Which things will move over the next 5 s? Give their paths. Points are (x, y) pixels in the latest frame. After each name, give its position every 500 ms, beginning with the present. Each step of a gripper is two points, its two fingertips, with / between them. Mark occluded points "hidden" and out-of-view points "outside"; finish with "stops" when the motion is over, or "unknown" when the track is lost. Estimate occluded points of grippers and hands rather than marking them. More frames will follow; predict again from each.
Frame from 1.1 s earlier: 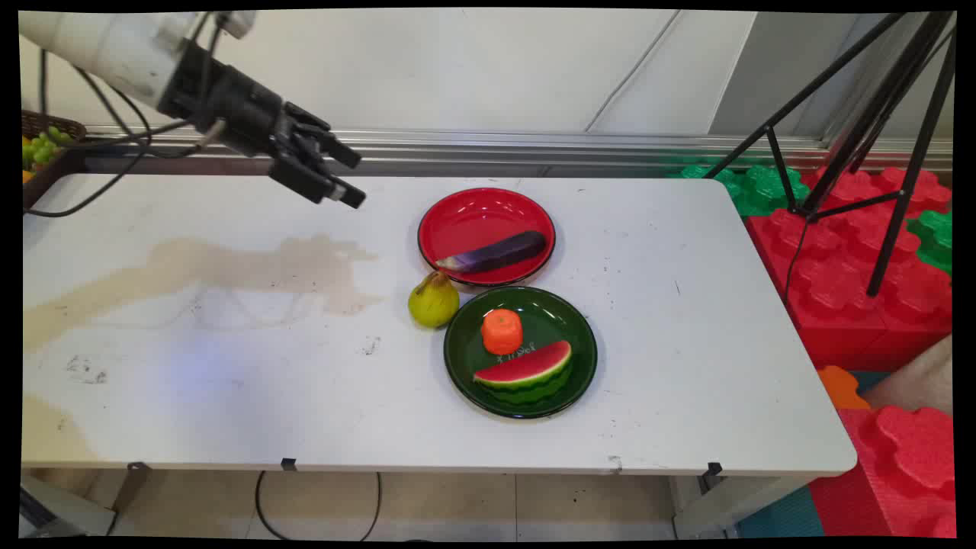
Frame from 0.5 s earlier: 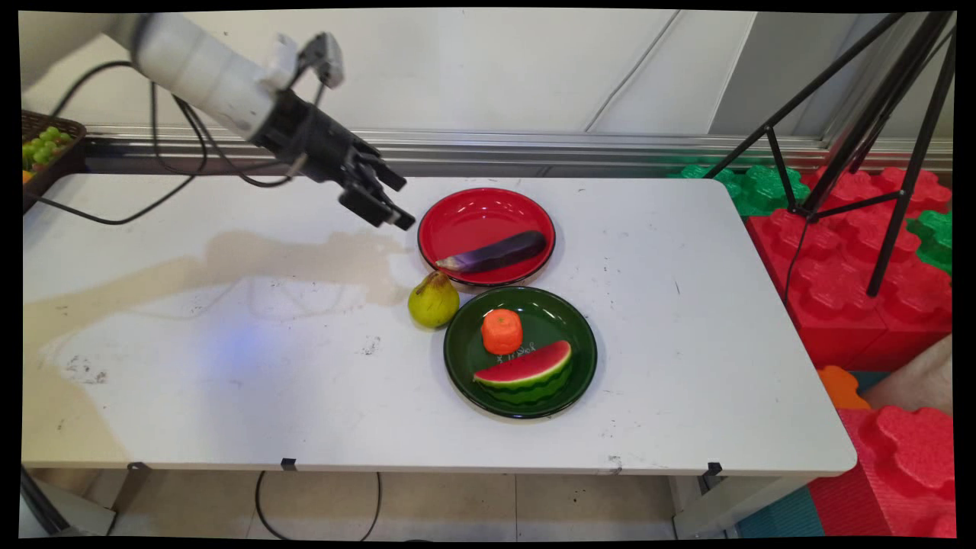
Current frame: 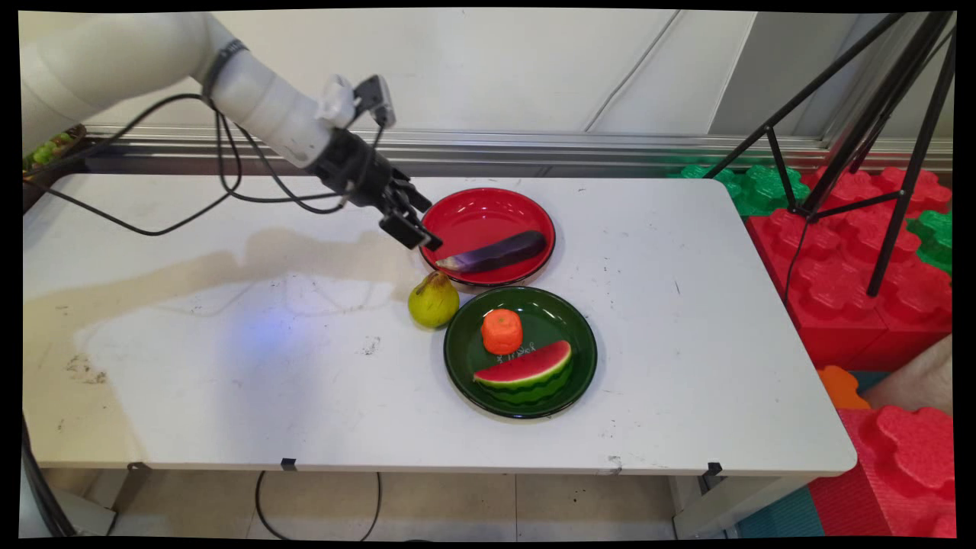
purple eggplant: (496, 253) (496, 253) (496, 253) (496, 253) (497, 251) (497, 248) (492, 240) (480, 223) (451, 206) (403, 205) (350, 224)
black two-finger gripper: (438, 246)/(429, 207) (457, 255)/(445, 217) (467, 264)/(459, 227) (474, 267)/(469, 231) (478, 260)/(480, 242) (479, 256)/(482, 241) (473, 247)/(477, 233) (459, 231)/(464, 217) (428, 212)/(435, 199) (379, 208)/(388, 196) (324, 226)/(333, 212)

